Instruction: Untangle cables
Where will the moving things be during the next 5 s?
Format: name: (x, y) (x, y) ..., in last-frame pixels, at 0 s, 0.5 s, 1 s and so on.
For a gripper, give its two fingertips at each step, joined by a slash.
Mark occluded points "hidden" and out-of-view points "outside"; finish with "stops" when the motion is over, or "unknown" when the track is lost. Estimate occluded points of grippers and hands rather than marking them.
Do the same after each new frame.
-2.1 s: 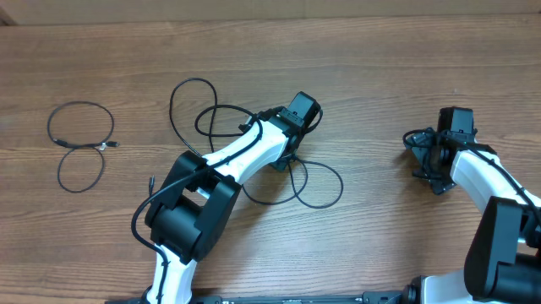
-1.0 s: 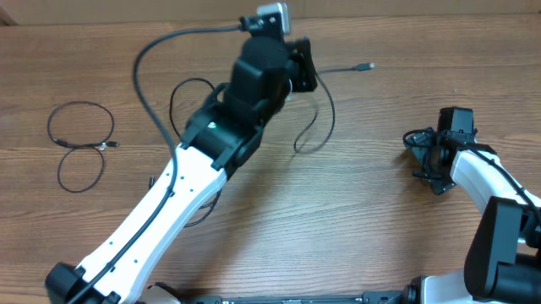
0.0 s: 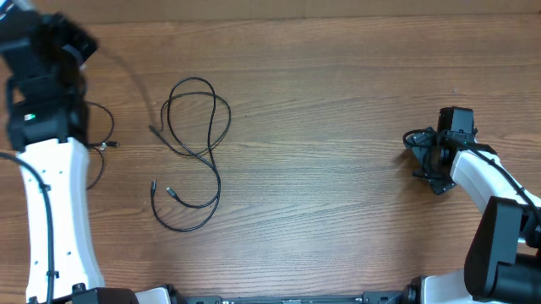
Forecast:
thin black USB cable: (172, 113) (169, 127) (167, 141) stops
robot's left gripper: (57, 32)/(57, 31) (41, 120)/(45, 115) (89, 120)/(122, 97) (188, 116)/(223, 107) (229, 134)/(267, 139) (229, 139)/(267, 146) (218, 142)/(249, 150) (215, 144)/(234, 149) (213, 137)/(233, 142) (210, 140)/(222, 142) (224, 144)/(224, 144)

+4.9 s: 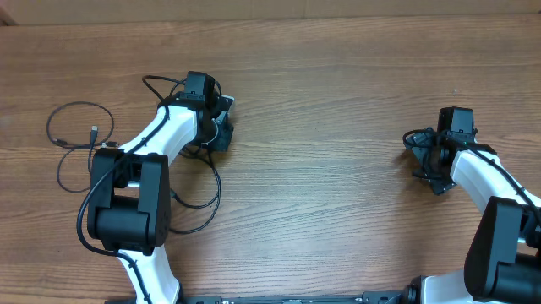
thin black USB cable: (167, 141) (138, 137) (103, 148) (88, 162) (83, 169) stops
long black USB cable: (192, 162) (192, 162) (192, 162) (192, 162) (192, 162) (192, 162) (203, 160) (214, 158) (219, 157) stops
robot's left gripper: (223, 143)/(223, 143) (195, 104)/(195, 104) (71, 113)/(71, 113) (44, 138)/(81, 110) (122, 155)/(153, 131) (182, 163)/(195, 158) (226, 170)/(227, 170) (254, 170)/(255, 170) (241, 140)/(263, 139) (214, 143)/(237, 136) (205, 146)/(224, 138)

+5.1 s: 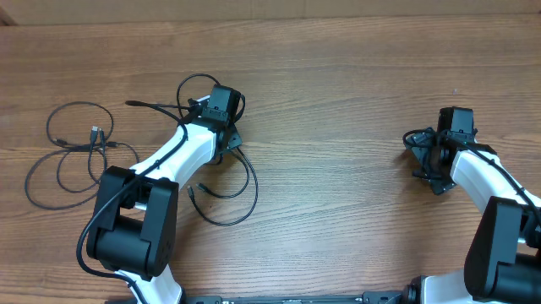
long black USB cable: (219, 157) (221, 155) (229, 156) (234, 157) (234, 157) (234, 157) (243, 153) (245, 149) (248, 144) (265, 89) (205, 78)
robot's left gripper: (209, 145)/(226, 138) (221, 147)/(225, 145) (240, 160)/(246, 158) (240, 163)/(257, 156) (246, 165)/(266, 159) (253, 164)/(264, 162) (248, 155)/(269, 151) (247, 150)/(260, 147) (255, 156)/(255, 156) (266, 81)/(266, 81) (217, 37)/(217, 37)

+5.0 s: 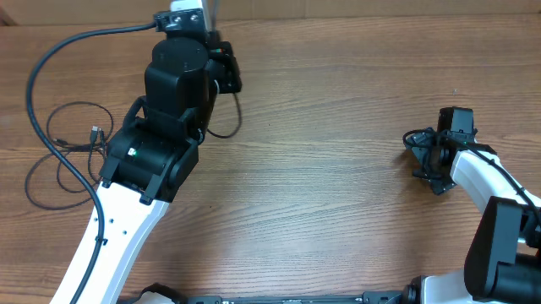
long black USB cable: (205, 78) (150, 70) (111, 96) (97, 123) (112, 140) stops
robot's left gripper: (217, 37)/(217, 37) (145, 56)/(146, 56) (78, 90)/(78, 90) (76, 107)/(123, 101) (175, 136)/(207, 129) (246, 151)/(279, 154) (257, 155)/(294, 161) (247, 153)/(284, 158) (245, 152)/(282, 157) (244, 152)/(281, 156) (236, 118)/(280, 119)

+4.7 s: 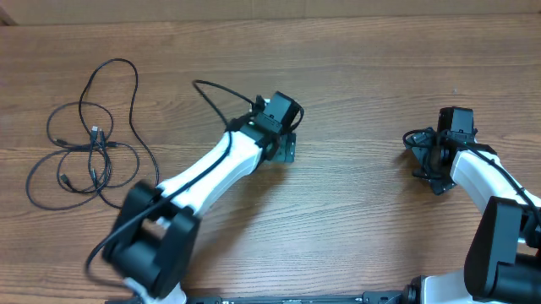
robot's left gripper: (243, 142)/(282, 145) (222, 119)/(269, 120) (223, 116)/(269, 115) (198, 156)/(234, 144) (170, 176)/(200, 158) (160, 194)/(188, 175) (144, 185)/(181, 173) (152, 179)/(195, 178) stops

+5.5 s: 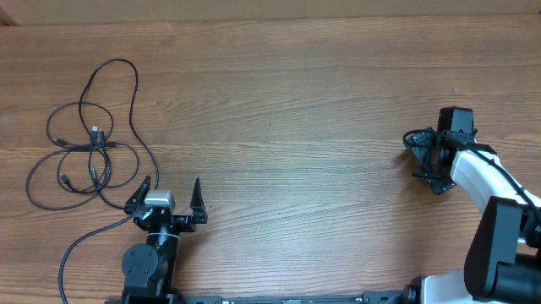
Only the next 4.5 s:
robot's right gripper: (414, 146)/(435, 178) (414, 146)/(435, 178) (414, 146)/(435, 178) (419, 136)/(440, 169) (414, 119)/(436, 152) (413, 105)/(436, 137) (412, 107)/(436, 139) (431, 102)/(454, 134) (406, 115)/(431, 139) (413, 144)/(439, 167)

